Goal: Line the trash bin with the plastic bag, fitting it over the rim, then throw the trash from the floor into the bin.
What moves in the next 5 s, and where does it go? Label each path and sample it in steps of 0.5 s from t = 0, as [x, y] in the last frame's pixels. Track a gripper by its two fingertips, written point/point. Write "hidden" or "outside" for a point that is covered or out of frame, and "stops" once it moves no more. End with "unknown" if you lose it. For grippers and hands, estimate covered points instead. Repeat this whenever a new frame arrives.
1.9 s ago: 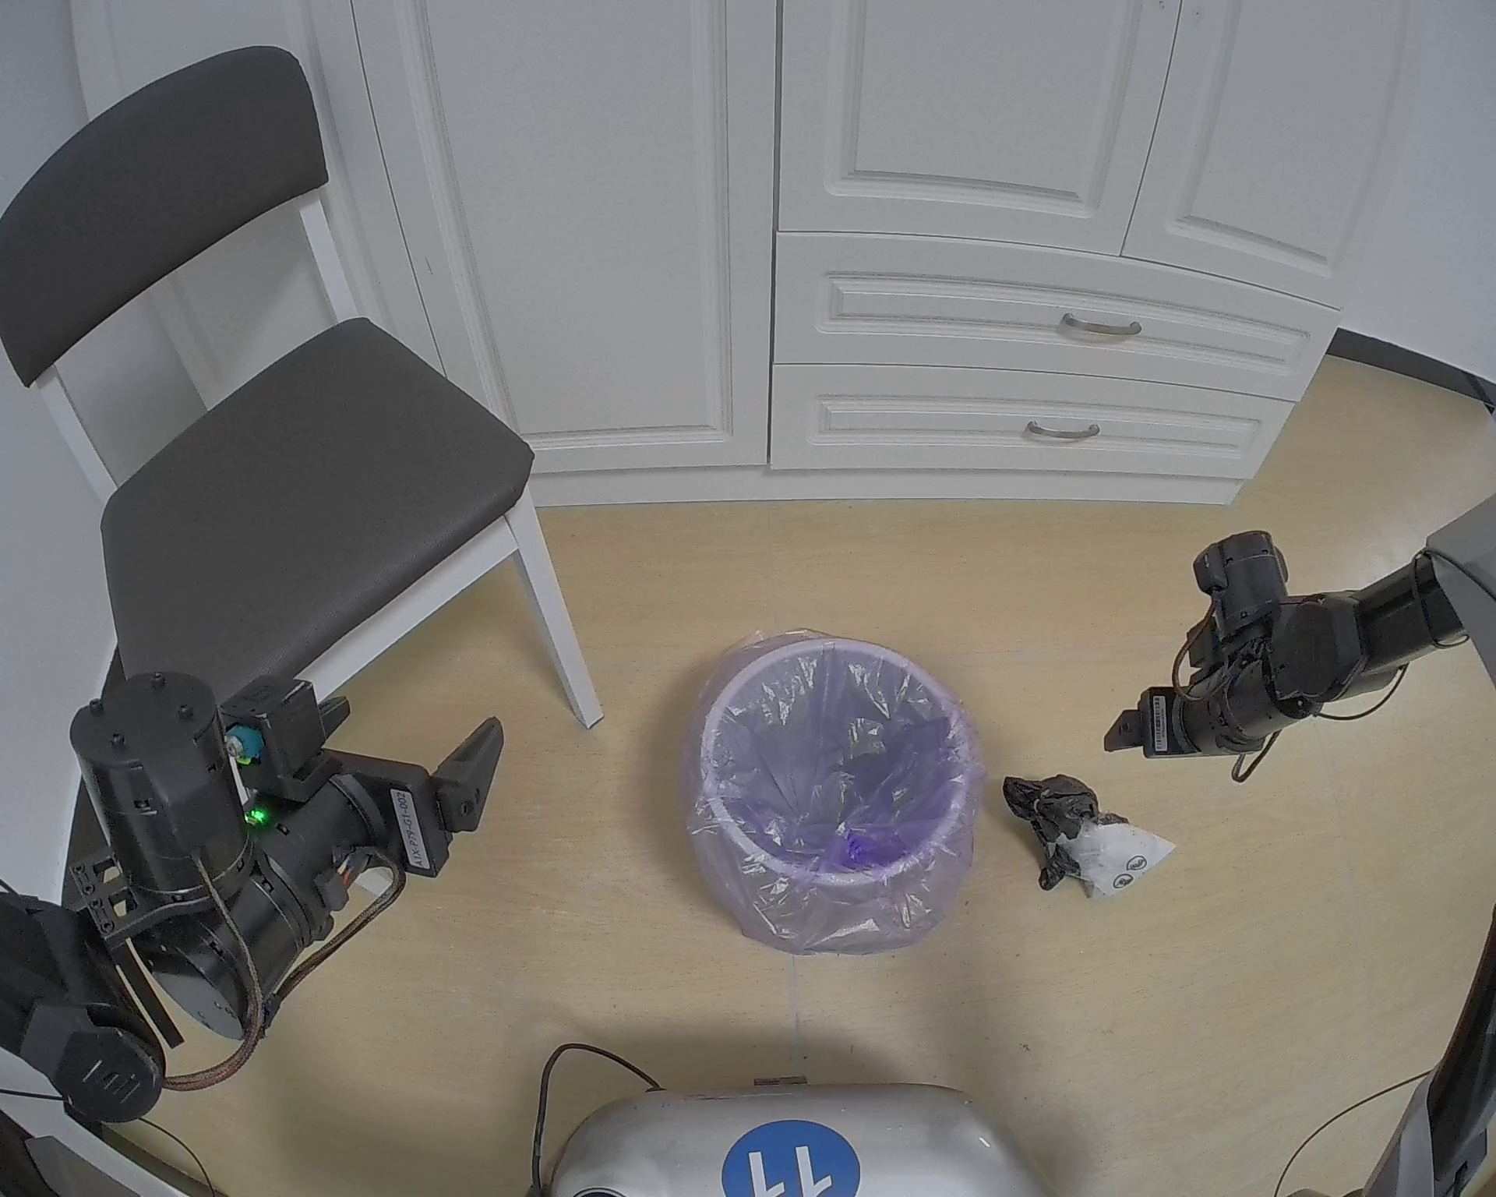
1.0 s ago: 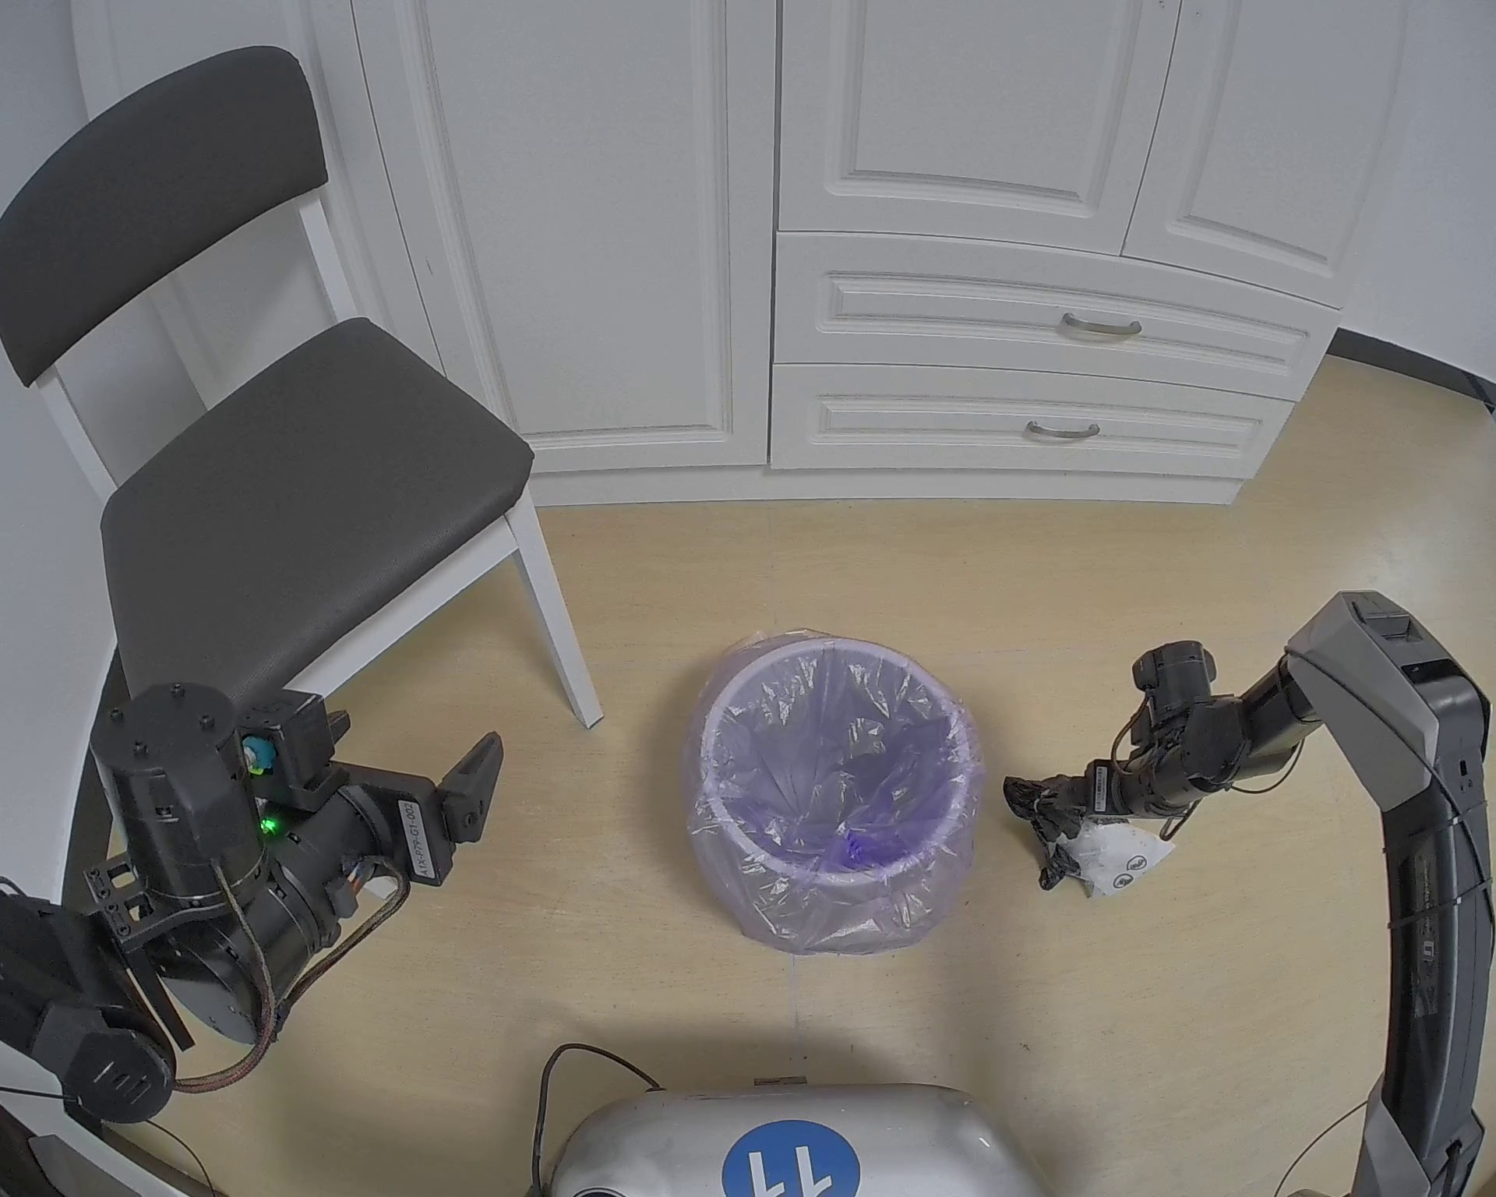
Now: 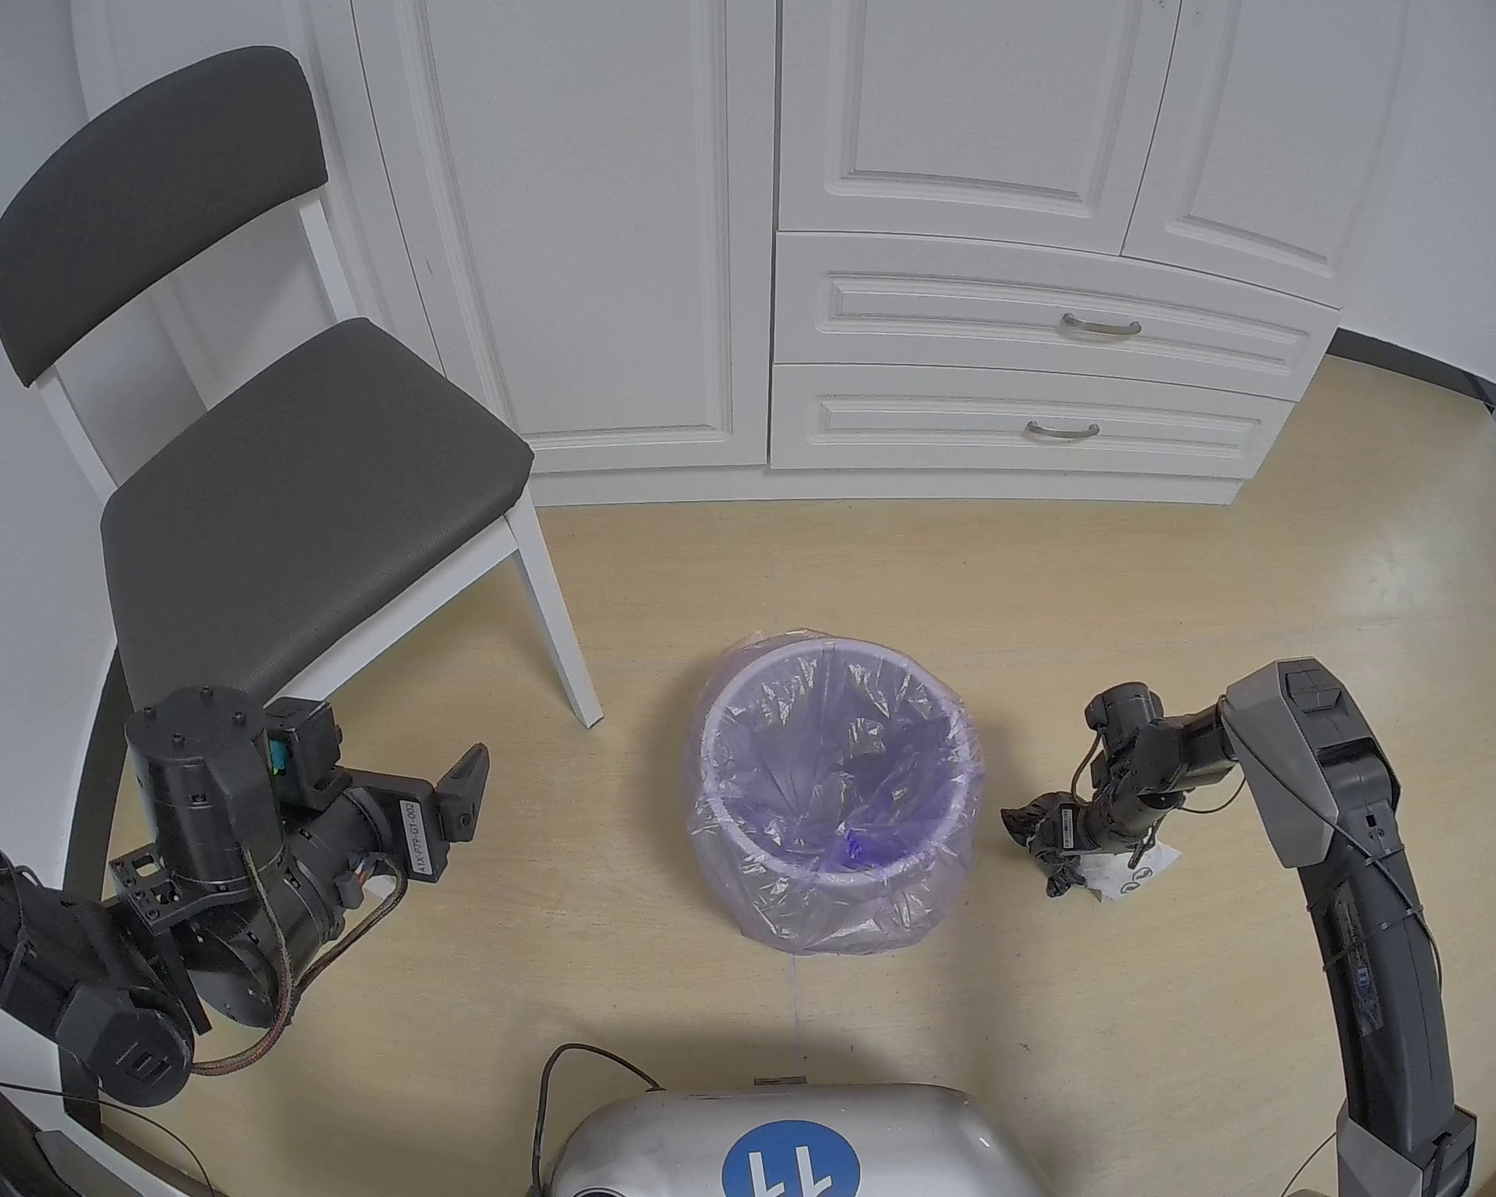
crumpled black and white plastic trash: [1089, 846] [1099, 844] [1103, 844] [1103, 840] [1103, 835] [1100, 831] [1116, 781] [1139, 721] [1152, 673] [1150, 648] [1118, 656]
robot's left gripper: [342, 742]/[480, 760] [342, 742]/[480, 761] [344, 745]/[481, 764] [343, 747]/[481, 767] [342, 745]/[480, 764] [340, 743]/[478, 762] [334, 740]/[473, 755] [336, 702]/[476, 709] [336, 719]/[477, 739] [324, 716]/[465, 730] [315, 699]/[452, 711]
robot's right gripper: [1039, 854]/[1115, 851] [1076, 862]/[1080, 862] [1081, 858]/[1085, 858] [1080, 842]/[1084, 842] [1079, 830]/[1083, 830] [1076, 829]/[1079, 829] [1110, 796]/[1114, 796] [1149, 723]/[1153, 723] [1167, 673]/[1171, 674] [1175, 649]/[1180, 649] [1140, 664]/[1145, 664]

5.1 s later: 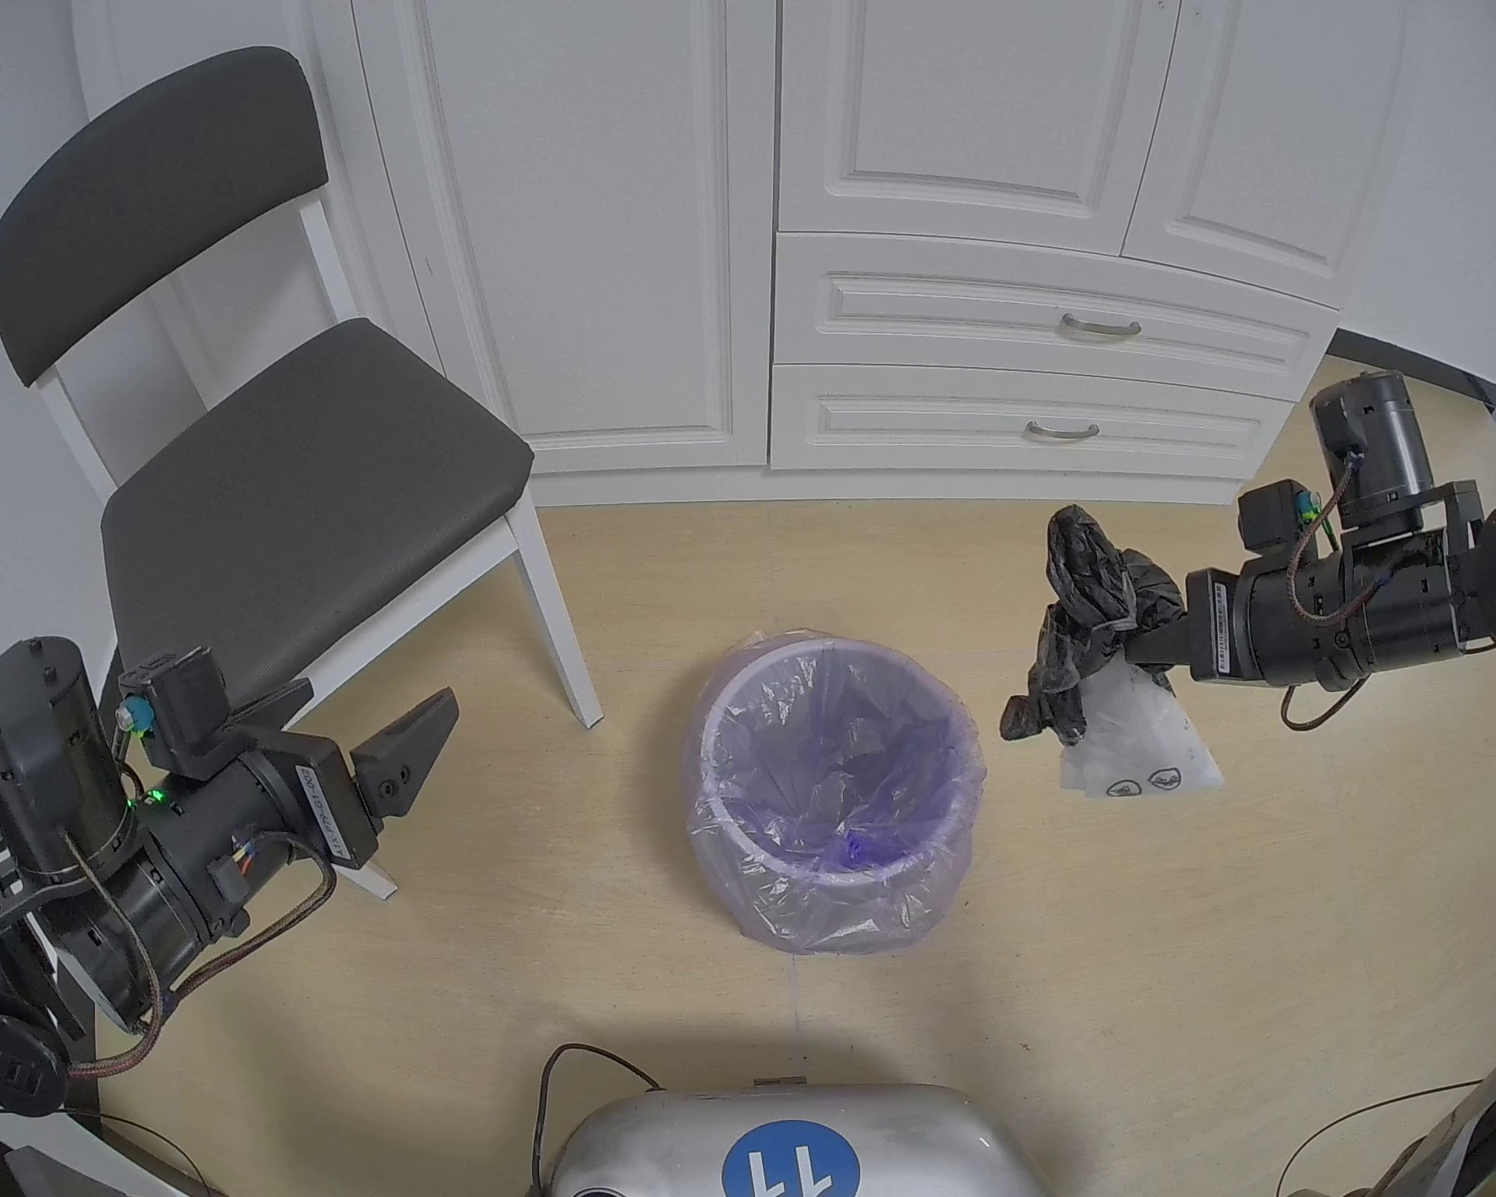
crumpled black and white plastic trash: [1110, 659] [1039, 675] [968, 692] [884, 700] [820, 695] [809, 743] [809, 767] [811, 771] [812, 766] [811, 776] [812, 783]
robot's left gripper: [313, 697]/[450, 708] [316, 715]/[454, 731] [312, 716]/[450, 734] [313, 714]/[451, 731] [313, 722]/[451, 739] [320, 731]/[458, 750] stops
robot's right gripper: [1131, 655]/[1135, 655] [1042, 607]/[1047, 610] [956, 672]/[962, 675] [869, 693]/[874, 696] [803, 681]/[807, 684] [801, 749]/[805, 752] [814, 793]/[817, 794] [817, 813]/[820, 815] [816, 760]/[818, 762] [819, 810]/[822, 812] [818, 823]/[820, 824]

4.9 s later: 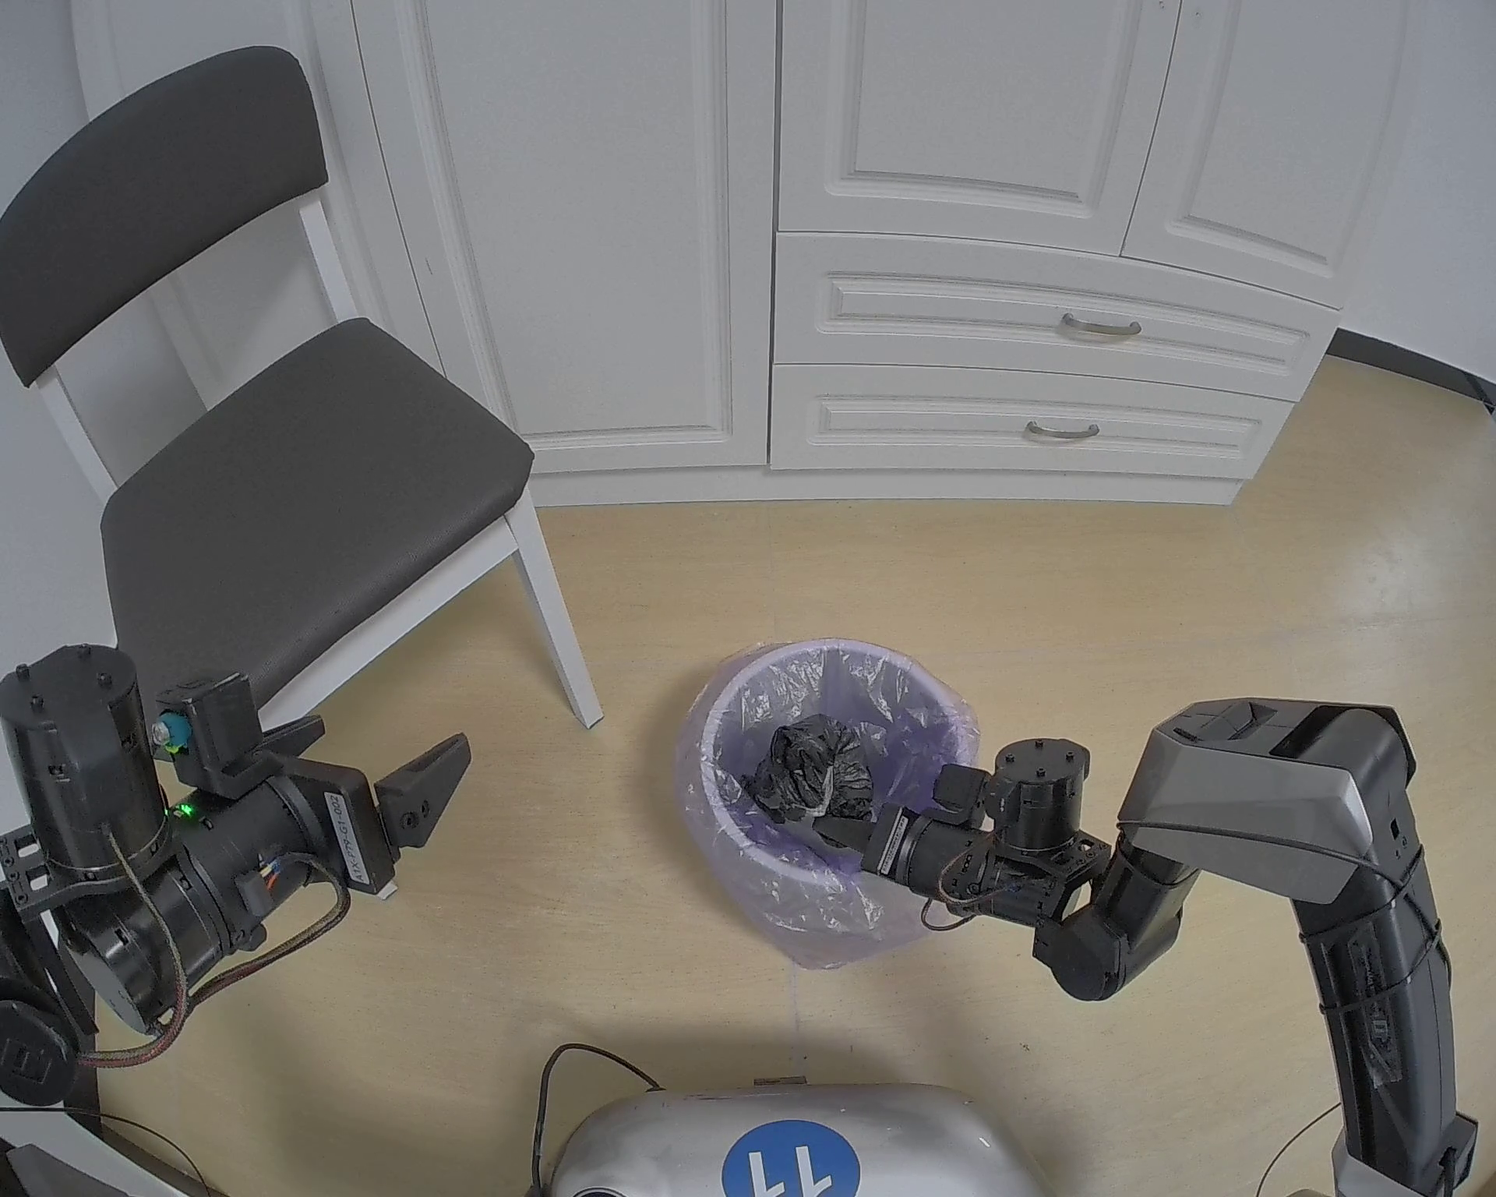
crumpled black and white plastic trash: [811, 785] [813, 774] [813, 774] [809, 755] stops
robot's left gripper: [325, 733]/[463, 752] [327, 736]/[465, 755] [329, 738]/[467, 758] [330, 739]/[468, 759] [329, 735]/[467, 755] [322, 722]/[461, 739] [285, 693]/[424, 707] [192, 598]/[337, 611] [93, 552]/[231, 554] [23, 513]/[152, 495] outside/[19, 462]
robot's right gripper: [818, 826]/[821, 828] [816, 801]/[819, 802] [816, 801]/[820, 802] [788, 789]/[844, 816] [798, 749]/[853, 777] [881, 652]/[942, 669] [956, 633]/[1048, 632] [1009, 618]/[1109, 616] [1082, 581]/[1186, 585] [1198, 570]/[1296, 580] [1331, 602]/[1417, 606]

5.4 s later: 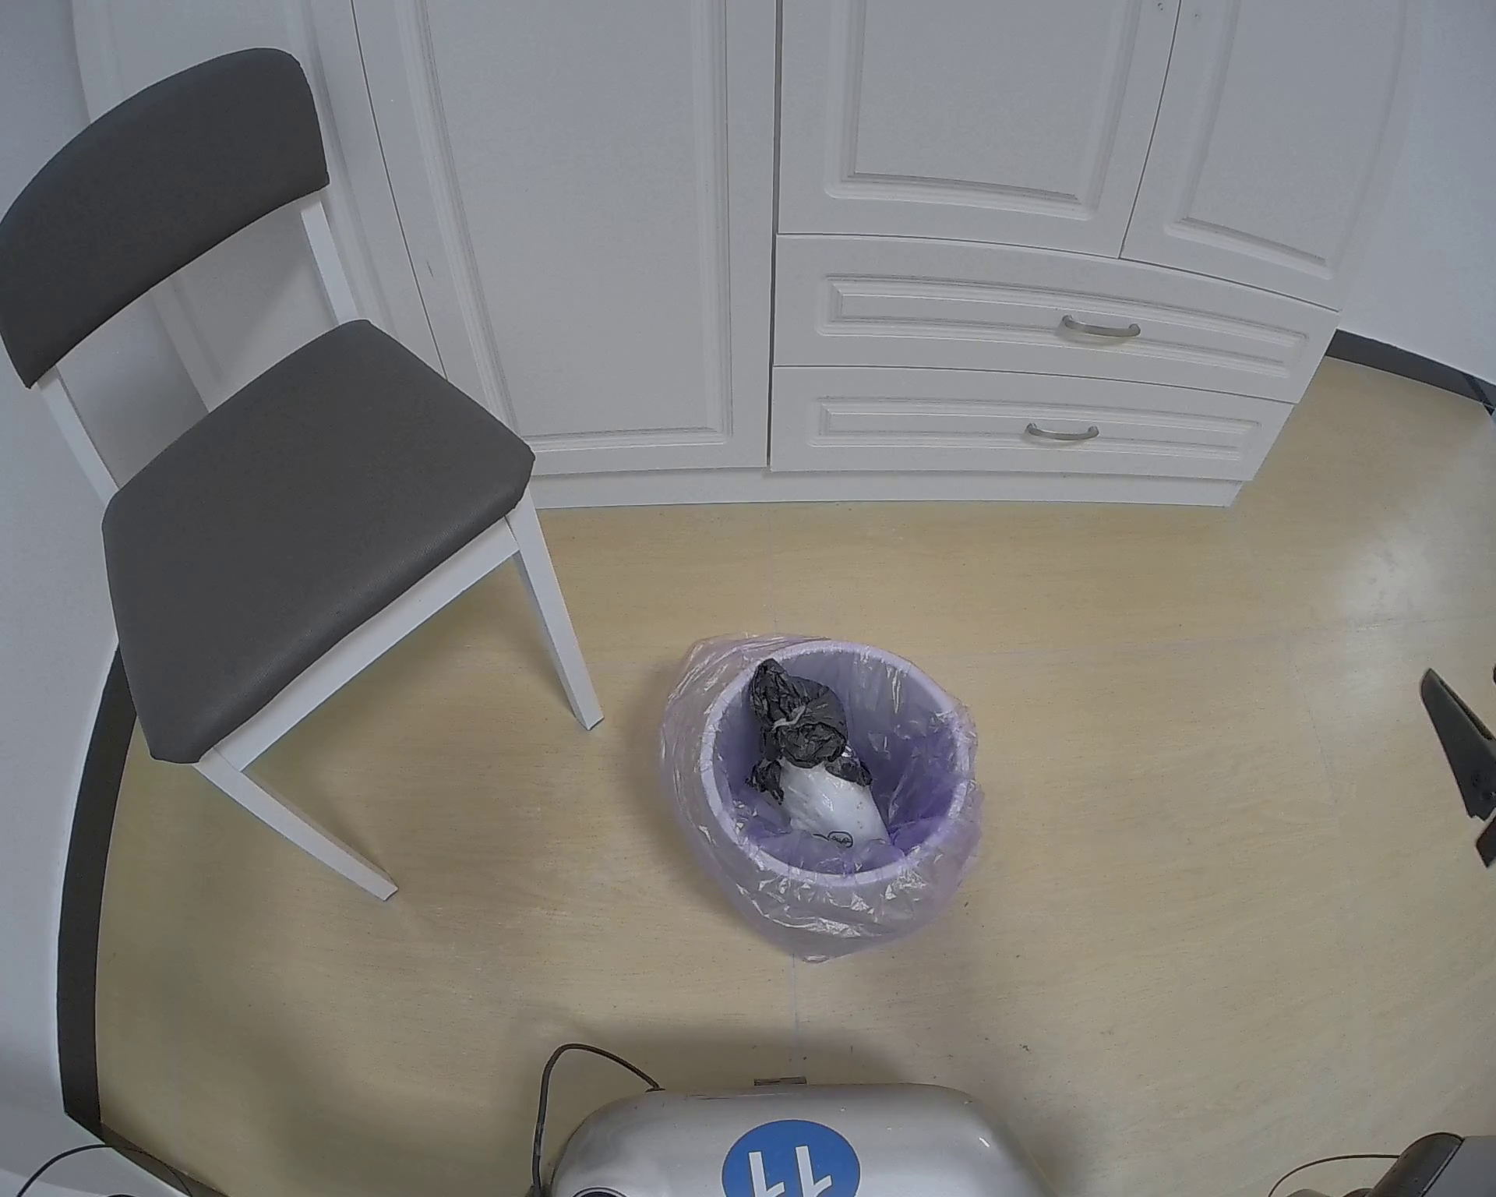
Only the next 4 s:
robot's left gripper: outside outside outside outside outside outside outside outside [49, 997]/[151, 1042]
robot's right gripper: [1434, 678]/outside outside [806, 141]/outside outside outside outside outside outside [1409, 1001]/[1492, 943]

